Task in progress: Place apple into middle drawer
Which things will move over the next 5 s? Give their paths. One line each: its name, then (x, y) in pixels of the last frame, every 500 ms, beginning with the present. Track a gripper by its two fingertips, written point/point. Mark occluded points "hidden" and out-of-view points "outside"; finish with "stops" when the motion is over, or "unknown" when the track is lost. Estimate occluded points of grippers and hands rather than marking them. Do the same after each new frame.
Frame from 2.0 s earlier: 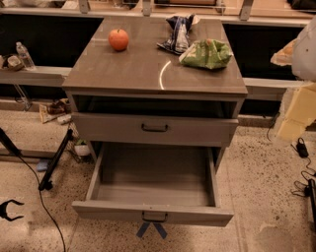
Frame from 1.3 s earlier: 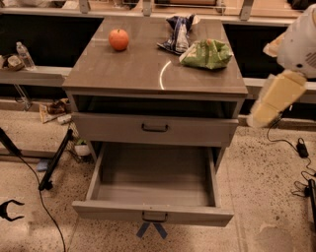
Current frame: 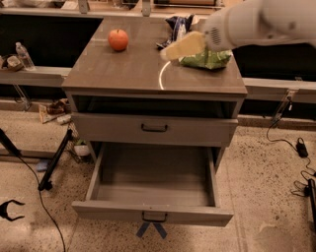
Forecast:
red apple: (118, 40) (118, 40) (118, 40) (118, 40) (118, 40) (118, 40) (118, 39) (115, 40) (113, 40) (122, 37) (134, 39)
robot gripper: (163, 55)/(192, 27) (145, 50)/(177, 26) (139, 51)/(172, 28) (127, 50)/(158, 30) (113, 46)/(143, 29) (103, 44)/(132, 29) (97, 46)/(125, 30) (102, 46)/(122, 33) (104, 45)/(121, 34) (112, 43)/(131, 31) (123, 48)/(144, 32)

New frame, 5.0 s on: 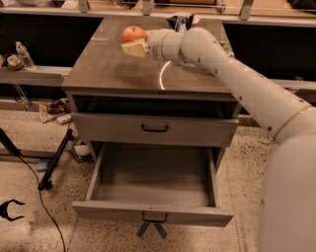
red apple: (134, 39) (149, 64) (158, 74) (163, 77) (168, 81) (160, 109) (153, 141) (150, 144) (141, 158) (137, 171) (136, 176)
robot gripper: (123, 48)/(144, 32) (139, 74)/(159, 55) (147, 85)/(168, 65) (152, 89)/(173, 68) (157, 92)/(178, 71) (149, 122)/(170, 98) (142, 154)/(161, 129) (139, 157)/(157, 132) (131, 171)/(149, 147) (129, 183)/(143, 161) (129, 187)/(141, 165)

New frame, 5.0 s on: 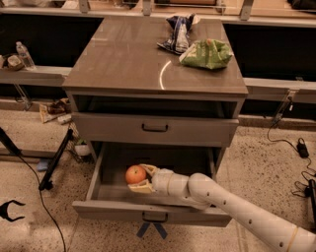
red apple: (136, 176) (136, 173) (135, 171) (134, 170) (131, 171) (129, 172) (128, 174) (118, 176) (114, 185) (111, 191) (112, 193)
robot gripper: (129, 187)/(141, 165) (130, 184)/(141, 163) (129, 182)/(140, 161) (128, 180)/(138, 159) (126, 181)/(135, 160) (125, 185)/(133, 160) (125, 192)/(136, 155) (130, 182)/(137, 159) (142, 174)/(145, 163) (151, 169)/(152, 165) (154, 170)/(155, 166)

